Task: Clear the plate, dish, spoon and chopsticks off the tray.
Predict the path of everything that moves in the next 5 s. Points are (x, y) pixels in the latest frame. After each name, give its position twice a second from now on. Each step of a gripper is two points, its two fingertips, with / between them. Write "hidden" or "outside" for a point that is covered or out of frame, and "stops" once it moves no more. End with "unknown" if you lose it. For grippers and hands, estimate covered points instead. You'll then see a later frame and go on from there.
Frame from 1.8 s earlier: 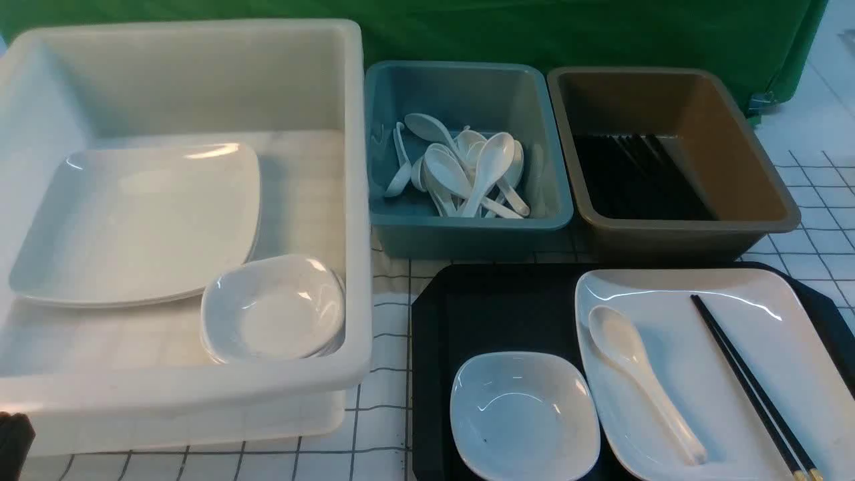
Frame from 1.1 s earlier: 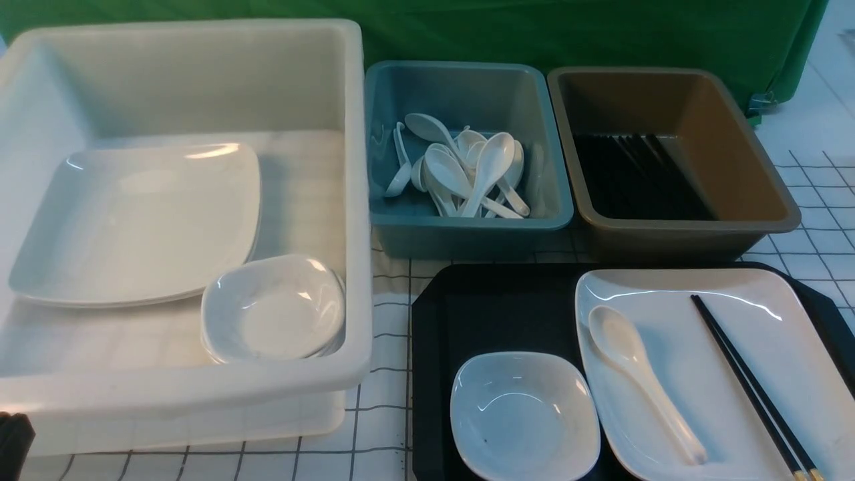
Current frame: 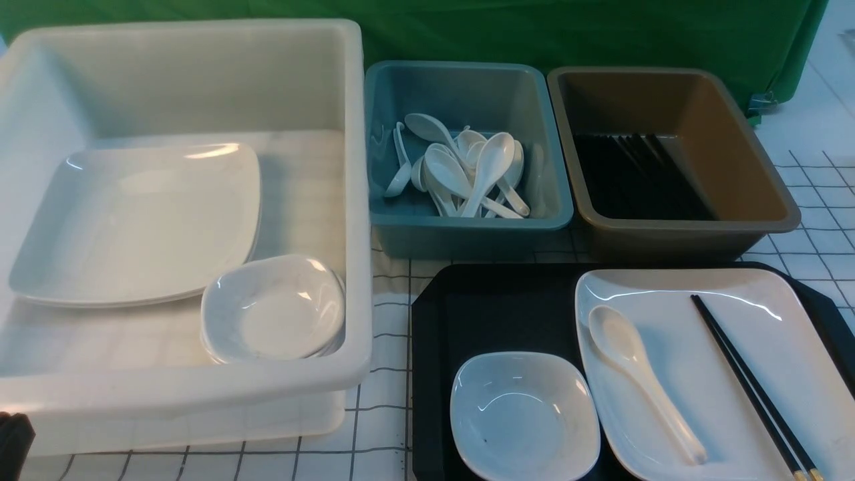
black chopsticks: (756, 391) (756, 391) (756, 391) (756, 391) (756, 391) (756, 391) (773, 381) (792, 201) (733, 96) (655, 160) (641, 175)
robot's right gripper: outside outside outside outside (795, 418)/(837, 417) (764, 445)/(808, 440) (781, 453)/(794, 451) (819, 245)/(834, 244) (715, 132)/(728, 132) (713, 164)/(738, 163) (719, 270)/(722, 269)

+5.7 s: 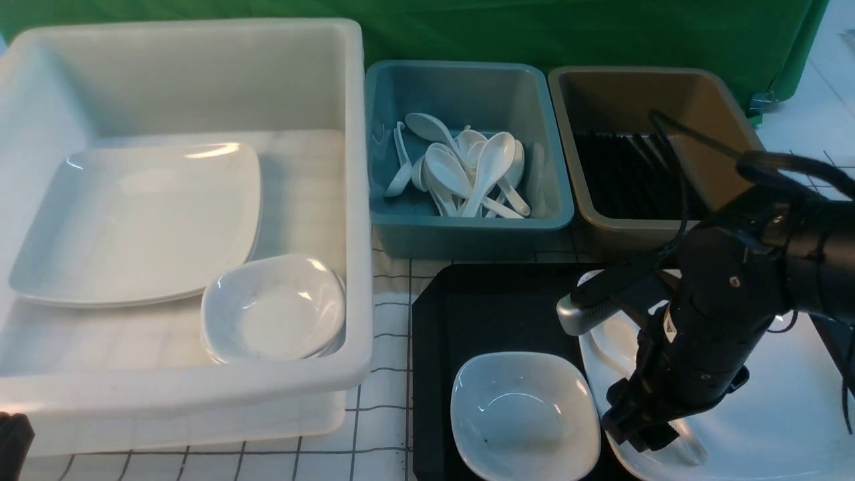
white soup spoon: (643, 379) (643, 379) (640, 393) (569, 249) (494, 93) (452, 193) (449, 185) stops
robot's left gripper: (12, 427)/(17, 427) (12, 427)/(17, 427) (12, 427)/(17, 427) (12, 427)/(17, 427) (12, 427)/(17, 427) (12, 427)/(17, 427) (12, 427)/(17, 427) (12, 427)/(17, 427) (12, 400)/(15, 398) (8, 389)/(7, 387) outside
robot's right gripper: (634, 436)/(678, 402) (644, 440)/(681, 406) (658, 430)/(668, 421) (656, 296)/(669, 288) (504, 143)/(516, 137) (487, 175)/(520, 162) (644, 135)/(645, 135) outside outside stops

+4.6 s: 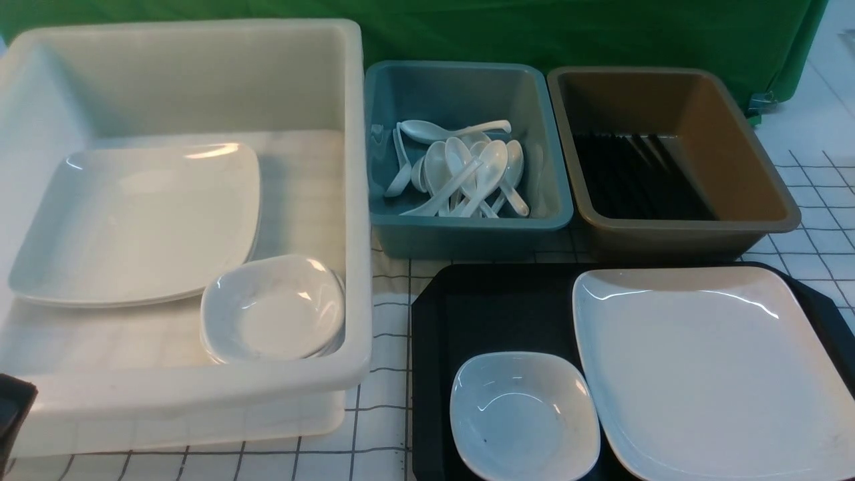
small white dish: (525, 417) (525, 417) (525, 417) (525, 417) (525, 417) (525, 417) (528, 419) (546, 370) (447, 232) (255, 183) (252, 267)
robot's left gripper: (11, 391)/(11, 388) outside (198, 295)/(202, 294) (456, 269)/(471, 276) (510, 331)/(544, 362) (491, 336)/(512, 371) (509, 361)/(526, 391) (509, 337)/(511, 339) (405, 77)/(407, 78) (171, 206)/(173, 205) (185, 273)/(194, 267)

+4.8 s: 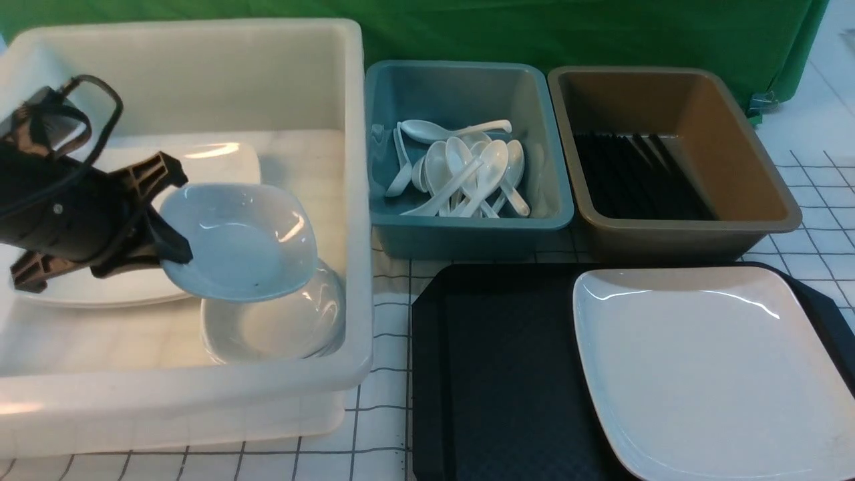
small white dish: (238, 242) (272, 306) stops
white square plate: (715, 377) (715, 377) (715, 377) (715, 377) (715, 377) (720, 375) (728, 371) (737, 361) (737, 284) (569, 135) (237, 51)
black serving tray: (641, 383) (641, 383) (641, 383) (641, 383) (641, 383) (646, 383) (655, 382) stops
robot's left gripper: (179, 251)/(182, 250) (185, 306)/(216, 286) (248, 202)/(280, 185) (555, 359)/(563, 358) (567, 394)/(617, 388) (598, 390)/(643, 379) (608, 374)/(637, 366) (629, 347)/(632, 346) (659, 206)/(665, 206) (474, 39)/(479, 36) outside

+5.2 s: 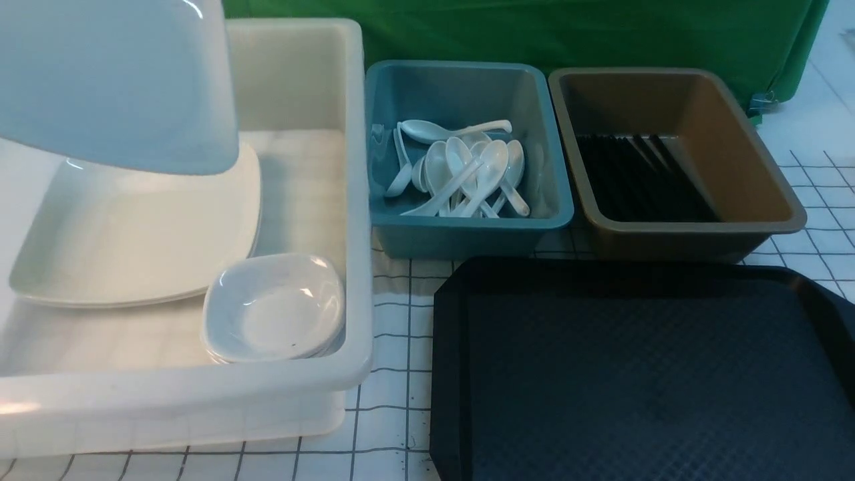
white square plate: (91, 47) (87, 131) (96, 176) (113, 196) (130, 219) stops
robot's left gripper: outside outside outside outside outside (4, 117)/(6, 116) (176, 151)/(176, 151) (186, 149)/(187, 149) (180, 149)/(181, 149) stops

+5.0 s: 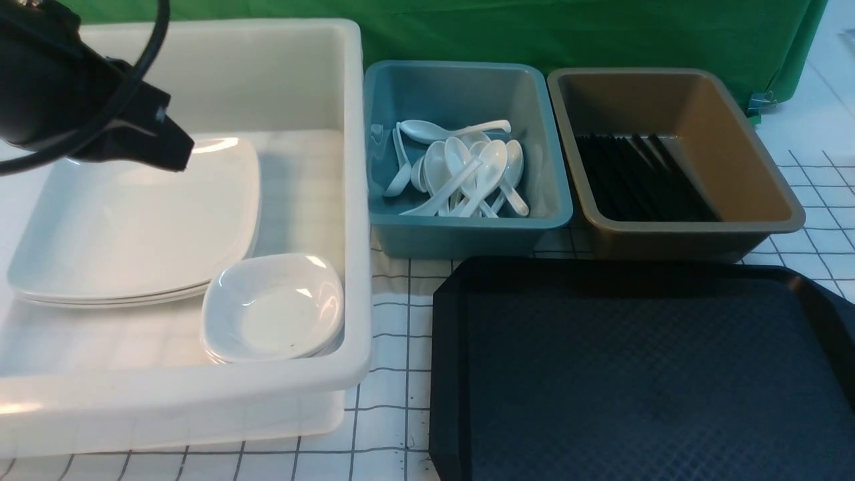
robot's left gripper: (179, 148)/(180, 149) (179, 161)/(181, 161) (171, 169)/(172, 169) (107, 228)/(109, 229) (78, 327)/(79, 327) (32, 311)/(33, 312) outside (12, 414)/(14, 414) outside outside outside

